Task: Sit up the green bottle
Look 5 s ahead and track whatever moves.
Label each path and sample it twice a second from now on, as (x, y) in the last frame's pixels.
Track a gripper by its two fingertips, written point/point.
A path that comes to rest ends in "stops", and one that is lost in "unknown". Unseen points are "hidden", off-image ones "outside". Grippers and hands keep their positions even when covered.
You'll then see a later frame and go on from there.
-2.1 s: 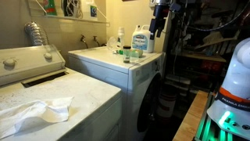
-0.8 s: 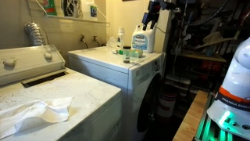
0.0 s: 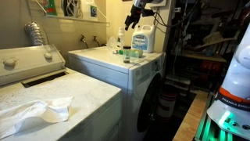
gripper: (132, 28)/(126, 30) (132, 29)/(126, 31) (127, 38)/(122, 38) (126, 45)/(121, 46) (125, 49)/(121, 51) (123, 51)/(121, 53) (123, 51)/(121, 52) (120, 45)/(117, 47) (116, 36)/(113, 37) (121, 42)/(117, 43) (123, 45)/(118, 47)

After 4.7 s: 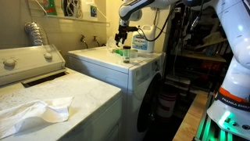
green spray bottle: (126, 52) (126, 52) (126, 52) (126, 52) (125, 52) (123, 52) (118, 48) (113, 44) (108, 42) (105, 40) (104, 39)
gripper: (123, 44)/(117, 45) (123, 47)/(117, 48) (124, 50)/(117, 51) (124, 51)/(118, 52) (123, 53)/(118, 53) (123, 52)/(118, 53) (117, 46)/(112, 47) (111, 40)/(106, 41) (106, 37)/(102, 37) (104, 35)/(100, 35) (103, 34)/(101, 34)

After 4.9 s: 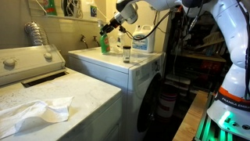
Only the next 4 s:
gripper: (103, 35)/(101, 35) (103, 31)/(100, 31) (104, 34)/(101, 34) (106, 34)/(102, 34) (108, 34)/(104, 34) (112, 38)/(109, 38) (120, 36)/(116, 35) (130, 33)/(124, 31) (142, 37)/(134, 36)

